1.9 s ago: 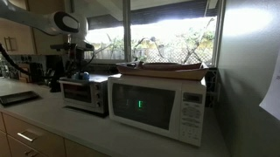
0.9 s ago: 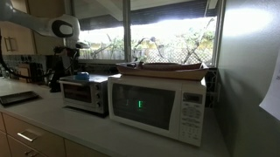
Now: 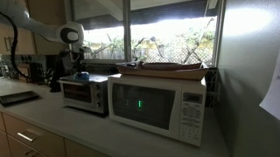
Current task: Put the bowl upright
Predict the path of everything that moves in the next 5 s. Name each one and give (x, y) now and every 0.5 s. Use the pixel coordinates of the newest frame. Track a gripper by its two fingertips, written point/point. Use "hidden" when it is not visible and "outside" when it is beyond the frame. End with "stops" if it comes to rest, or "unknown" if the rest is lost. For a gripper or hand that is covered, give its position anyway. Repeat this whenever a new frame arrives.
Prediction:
small blue bowl: (82, 76) (86, 76) (89, 76) (91, 77) (93, 78) stops
gripper: (80, 77)/(80, 73) (84, 77)/(84, 73) (88, 77)/(88, 74) (89, 78)/(90, 76) (91, 78)/(92, 76) (90, 77)/(92, 75) (87, 76)/(90, 72) (84, 80)/(87, 73) (84, 83)/(87, 75) (90, 81)/(92, 72) (92, 83)/(94, 73)

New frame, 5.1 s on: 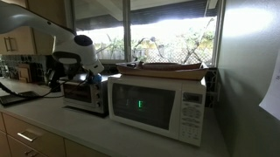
small blue bowl: (94, 78) hidden (94, 78) (94, 78) (94, 78) (94, 78) (94, 78) hidden (94, 70) (91, 66) (90, 65)
gripper: (93, 83)/(94, 73) (92, 84)/(93, 73) (92, 85)/(94, 74) (90, 85)/(92, 73) (89, 85)/(91, 73) (89, 85)/(91, 75) (89, 83)/(90, 75) (90, 76)/(91, 70) (91, 65)/(91, 64) (88, 61)/(88, 60) (87, 61)/(86, 61)

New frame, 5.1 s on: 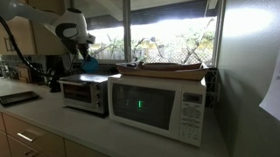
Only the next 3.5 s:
small blue bowl: (90, 65) (90, 69) (89, 71) (91, 70) (98, 75) stops
gripper: (87, 62)/(86, 62) (86, 68)/(86, 68) (85, 72)/(84, 73) (88, 72)/(87, 73) (93, 66)/(87, 72) (100, 61)/(91, 67) (99, 56)/(89, 57) (93, 55)/(83, 52)

